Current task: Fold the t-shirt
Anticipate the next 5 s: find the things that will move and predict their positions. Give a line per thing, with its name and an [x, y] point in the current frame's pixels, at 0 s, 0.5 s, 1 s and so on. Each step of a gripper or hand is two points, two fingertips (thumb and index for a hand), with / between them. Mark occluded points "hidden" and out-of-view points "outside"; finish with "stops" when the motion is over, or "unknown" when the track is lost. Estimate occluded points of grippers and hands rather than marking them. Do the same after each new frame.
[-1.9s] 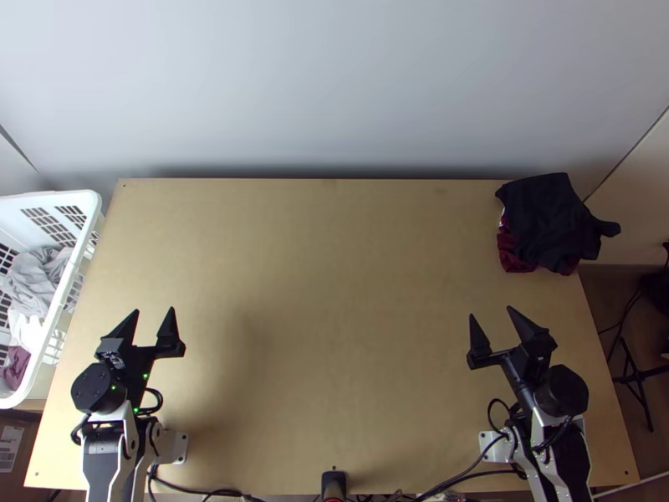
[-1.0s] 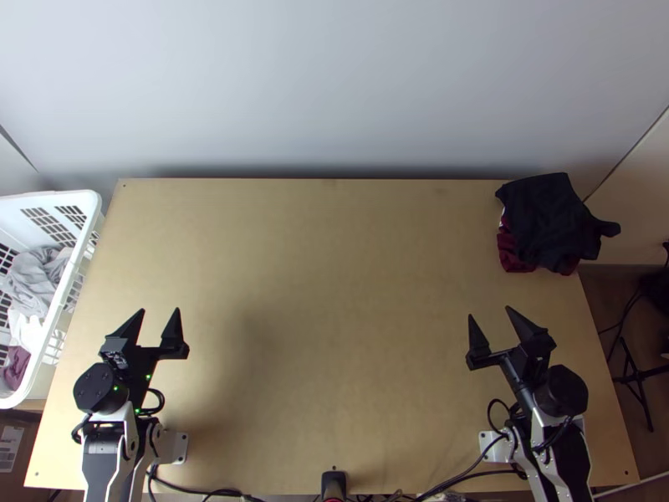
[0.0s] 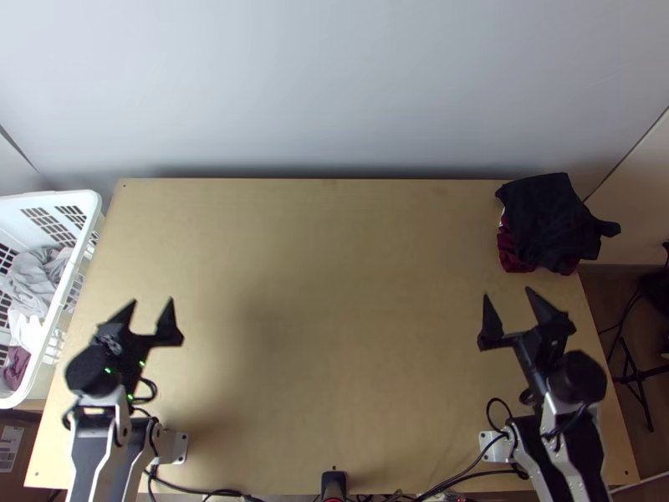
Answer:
robot's left gripper: [140, 302]/[178, 301] [94, 223]/[139, 223] [122, 142]/[162, 141] [147, 122]/[185, 121] [128, 138]/[167, 135] [50, 187]/[90, 180] outside/[32, 236] outside/[24, 281] [18, 306]/[47, 291] [39, 304]/[64, 289] [39, 286]/[41, 284]
robot's right gripper: [480, 295]/[524, 287] [485, 222]/[534, 214] [471, 149]/[522, 140] [454, 126]/[500, 120] [423, 132]/[466, 124] [356, 167]/[395, 151] [281, 206]/[317, 181] [231, 246]/[265, 213] [214, 264]/[248, 228] [218, 264]/[251, 228] [226, 261]/[259, 226]

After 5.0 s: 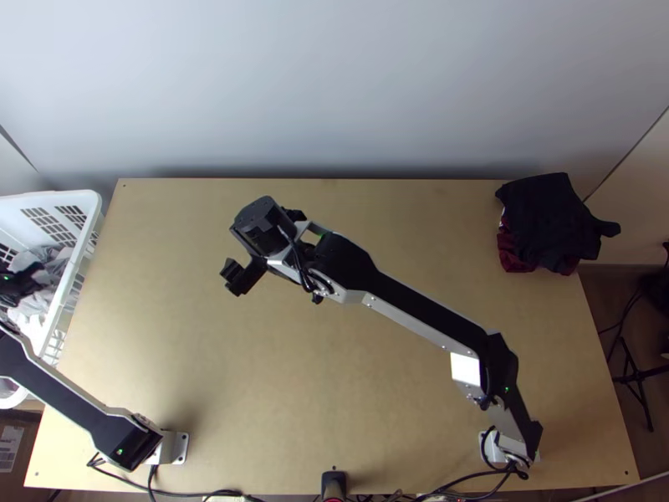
light grey t-shirt: [35, 280] [28, 274] [35, 246] [106, 217] [188, 236] [254, 255] [328, 272] [337, 281] [329, 280] stops
robot's left gripper: [39, 286]/[41, 284] outside outside [113, 146]/[113, 146] [263, 184]/[263, 184] [361, 233]/[361, 234] [426, 241]/[426, 241] [365, 258]/[394, 270] [302, 258]/[333, 267] [283, 247]/[318, 253] [260, 262]/[295, 267]
robot's right gripper: [226, 261]/[259, 226] [229, 252]/[264, 216] [262, 257]/[297, 223] [331, 283]/[364, 253] [385, 298]/[421, 277] [416, 322]/[452, 306] [437, 330]/[473, 318] [438, 330]/[474, 319] [430, 328]/[464, 317] [414, 331]/[446, 321] [379, 338]/[408, 326]

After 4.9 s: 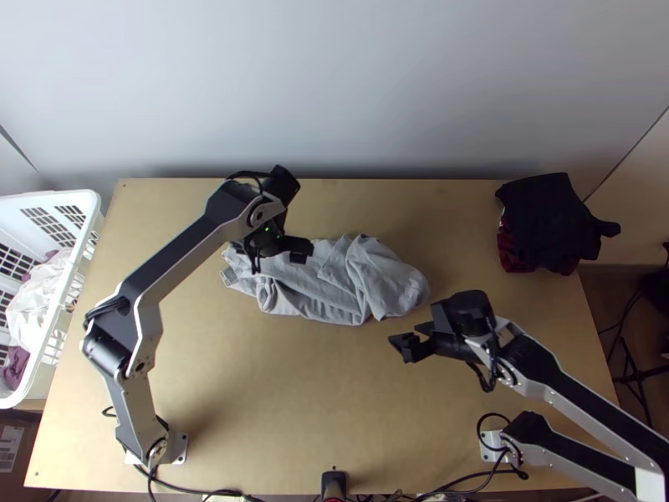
light grey t-shirt: [327, 279] [327, 279] [327, 279] [326, 279] [328, 275] [350, 265] [394, 251] [400, 250] [398, 253] [400, 257] [400, 261]
robot's left gripper: [263, 258]/[298, 263] [248, 269]/[283, 274] [238, 283]/[274, 288] [236, 292]/[272, 297] [232, 302]/[267, 308] [228, 322]/[262, 332] [232, 324]/[265, 334] [299, 287]/[327, 309] [357, 285]/[376, 318] [352, 255]/[372, 283] [334, 256]/[355, 280]
robot's right gripper: [386, 340]/[415, 328] [366, 329]/[395, 317] [370, 312]/[398, 302] [384, 303]/[388, 301] [391, 272]/[392, 272] [415, 191]/[416, 190] [454, 159]/[455, 159] [441, 171]/[443, 171] [444, 178]/[445, 178] [449, 190]/[450, 190] [449, 199]/[450, 198]

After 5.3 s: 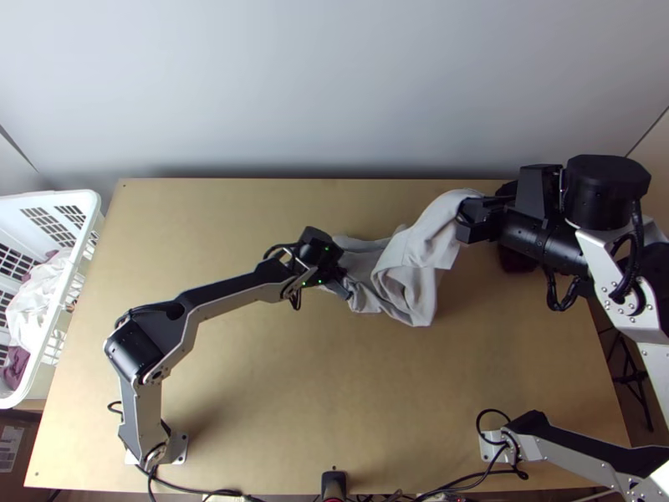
light grey t-shirt: [400, 264] [398, 256] [410, 186] [470, 190] [492, 212] [491, 217] [488, 220] [486, 222] [483, 220] [467, 209] [417, 184]
robot's left gripper: [339, 267]/[343, 271] [326, 228]/[327, 228] [251, 181]/[251, 181] [240, 289]/[258, 312] [270, 321]/[290, 355] [336, 295]/[361, 322] [392, 295]/[414, 325] [400, 284]/[421, 312] [400, 277]/[400, 277] [335, 229]/[335, 229] [224, 157]/[224, 157]
robot's right gripper: [449, 200]/[450, 200] [452, 193]/[453, 193] [545, 81]/[546, 82] [585, 49]/[586, 50] [562, 61]/[563, 61] [541, 73]/[542, 73] [541, 82]/[542, 82] [533, 90]/[534, 91] [530, 92]/[531, 93] [543, 75]/[544, 75] [546, 47]/[547, 48]

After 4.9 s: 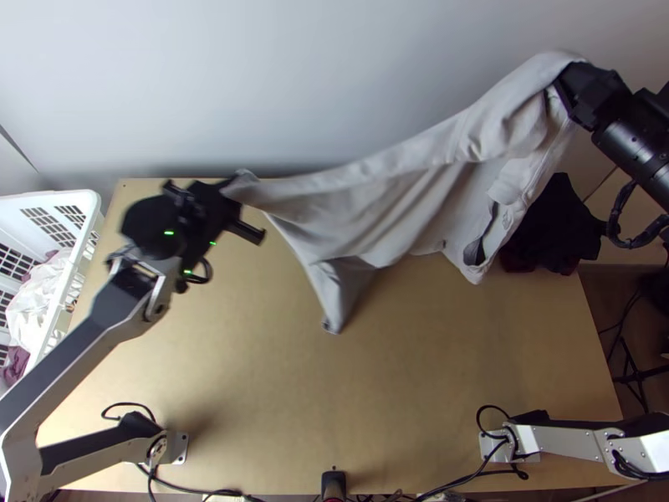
light grey t-shirt: [429, 188] [383, 199] [353, 257] [342, 298] [359, 310] [330, 300] [309, 301] [303, 301] [301, 288] [305, 270] [309, 252]
human hand on the left: outside outside outside outside outside outside outside outside outside [210, 500]/[222, 490] [203, 495]/[218, 472]
robot's left gripper: [246, 172]/[246, 172] [130, 136]/[130, 136] [105, 183]/[105, 183] [98, 224]/[98, 224] outside outside [79, 243]/[79, 243] [159, 236]/[159, 236] [177, 193]/[177, 193] [197, 169]/[197, 169] [199, 147]/[199, 147]
robot's right gripper: [543, 55]/[543, 56] [556, 49]/[557, 50] [529, 135]/[529, 136] [536, 259]/[536, 259] [625, 198]/[623, 198] [584, 138]/[582, 139] [477, 203]/[477, 204] [434, 225]/[435, 226] [422, 205]/[422, 206] [424, 174]/[424, 175] [427, 154]/[427, 155]

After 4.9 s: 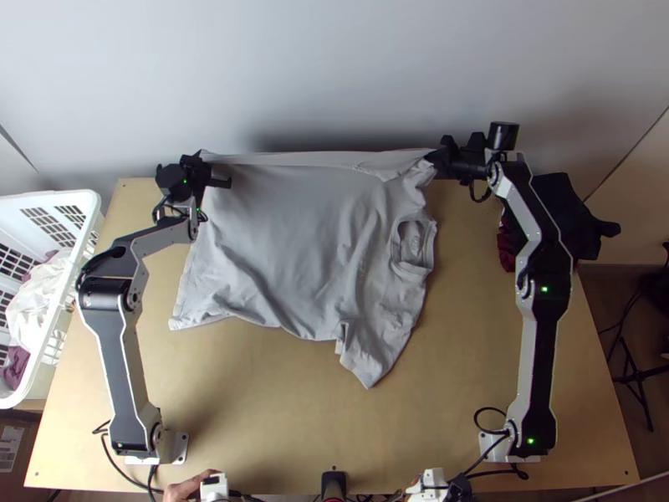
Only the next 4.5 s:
light grey t-shirt: [309, 251] [309, 254] [309, 260] [307, 268] stops
robot's left gripper: [199, 149]/[199, 149] [196, 147]/[196, 147] [195, 162]/[195, 162] [193, 175]/[193, 175] [187, 203]/[207, 214] [160, 228]/[189, 248] [137, 258]/[170, 277] [137, 275]/[171, 290] stops
robot's right gripper: [427, 155]/[428, 155] [427, 158]/[427, 159] [415, 190]/[416, 190] [409, 245]/[410, 246] [399, 255]/[415, 260] [401, 276]/[422, 279] [393, 334]/[415, 327] [379, 375]/[403, 356] [365, 373]/[391, 352] [361, 377]/[384, 356]

